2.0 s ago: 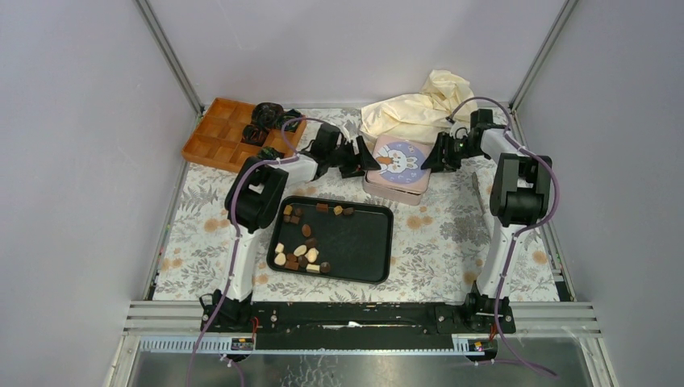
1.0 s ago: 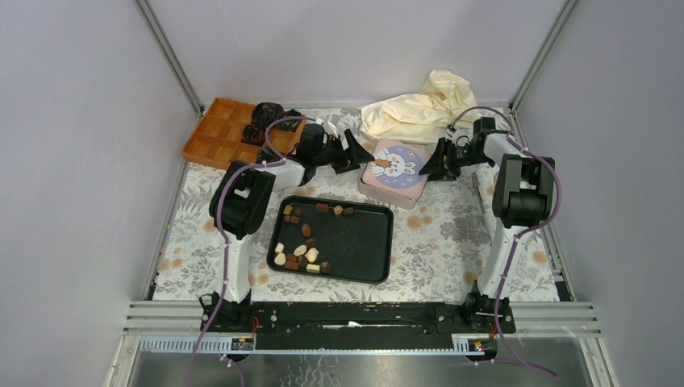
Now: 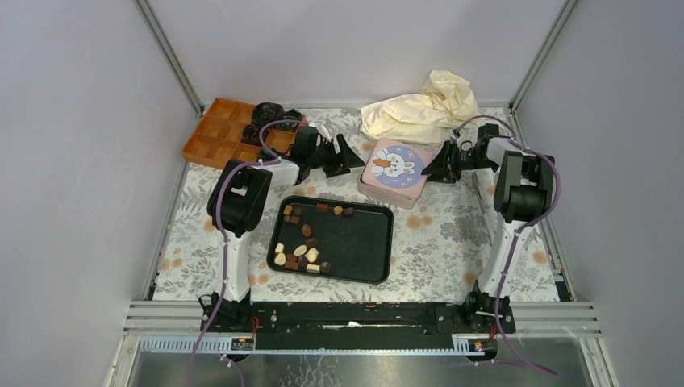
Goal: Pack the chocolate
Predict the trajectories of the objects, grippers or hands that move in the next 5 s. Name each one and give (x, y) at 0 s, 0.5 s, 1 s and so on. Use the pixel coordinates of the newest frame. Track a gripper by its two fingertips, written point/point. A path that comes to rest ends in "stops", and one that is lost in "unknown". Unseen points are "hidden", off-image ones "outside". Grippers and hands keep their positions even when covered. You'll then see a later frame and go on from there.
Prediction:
pink tin lid with bunny picture: (395, 167) (395, 165) (394, 164) (393, 158) (392, 152) (384, 161) (386, 162) (391, 162) (395, 164) stops
robot's left gripper: (351, 169)/(365, 162) (358, 172)/(370, 165) (359, 171)/(371, 164) (360, 170)/(373, 162) (349, 144)/(361, 137) (345, 150)/(358, 143) (348, 162)/(361, 155) (356, 161)/(369, 154) (362, 161)/(375, 156) (364, 166)/(378, 162) (366, 165)/(381, 162)
robot's right gripper: (421, 173)/(426, 179) (421, 170)/(423, 175) (421, 161)/(423, 168) (413, 157)/(414, 160) (410, 149)/(410, 152) (398, 156)/(398, 158) (403, 159)/(404, 161) (411, 157)/(412, 159) (416, 163)/(417, 167) (418, 170)/(422, 176) (425, 168)/(432, 176)

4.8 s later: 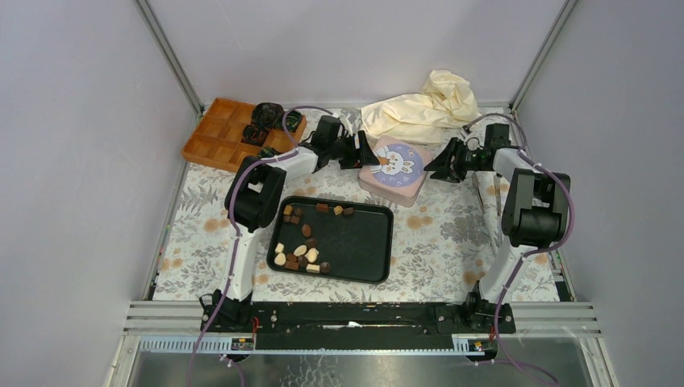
robot's left gripper: (365, 165)/(379, 161) (368, 167)/(383, 163) (367, 170)/(383, 166) (368, 169)/(385, 165) (364, 160)/(385, 155) (335, 152)/(353, 143) (356, 185)/(366, 180) (364, 169)/(375, 163) (356, 159)/(373, 152) (356, 166)/(375, 162) (363, 177)/(383, 173)
robot's right gripper: (424, 169)/(430, 176) (419, 169)/(426, 175) (423, 174)/(426, 176) (430, 165)/(440, 168) (424, 143)/(439, 137) (422, 148)/(433, 147) (422, 158)/(431, 160) (426, 171)/(435, 177) (424, 174)/(432, 184) (426, 173)/(436, 180) (428, 174)/(434, 177)

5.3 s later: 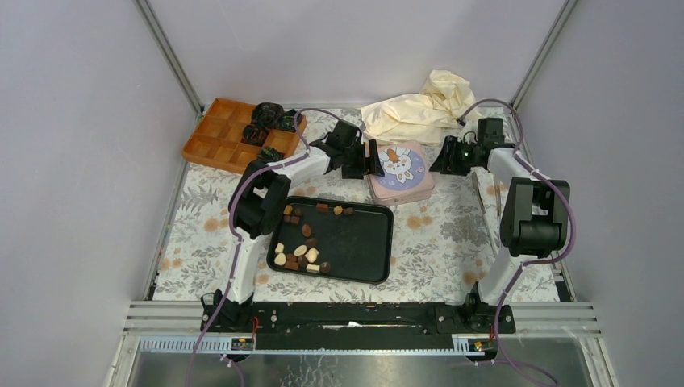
robot's left gripper: (363, 177)/(383, 174) (363, 177)/(384, 174) (364, 178)/(384, 175) (365, 180)/(385, 176) (363, 176)/(379, 171) (369, 163)/(384, 156) (334, 135)/(354, 128) (283, 96)/(305, 90) (266, 90)/(284, 89) (269, 110)/(278, 103) (223, 102)/(247, 90)
robot's right gripper: (430, 169)/(440, 171) (419, 165)/(419, 165) (426, 172)/(426, 172) (415, 148)/(415, 148) (428, 151)/(429, 151) (427, 187)/(428, 187) (433, 159)/(443, 156) (477, 95)/(511, 89) (490, 83)/(524, 89) (463, 110)/(490, 104) (463, 109)/(490, 105)

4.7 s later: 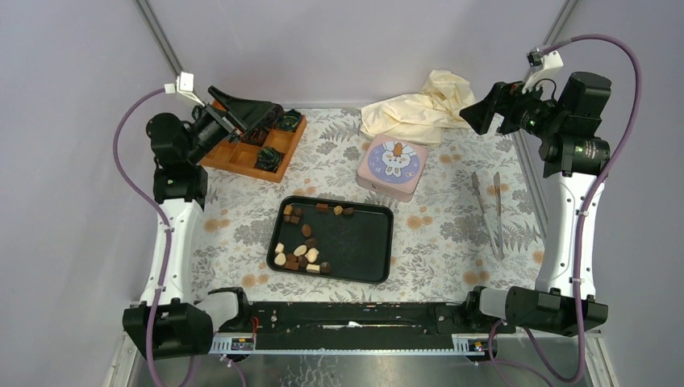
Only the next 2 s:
robot's left gripper: (263, 113)/(272, 103) (236, 113)/(258, 105) (208, 110)/(235, 96) (224, 112)/(249, 102) (240, 114)/(261, 107)

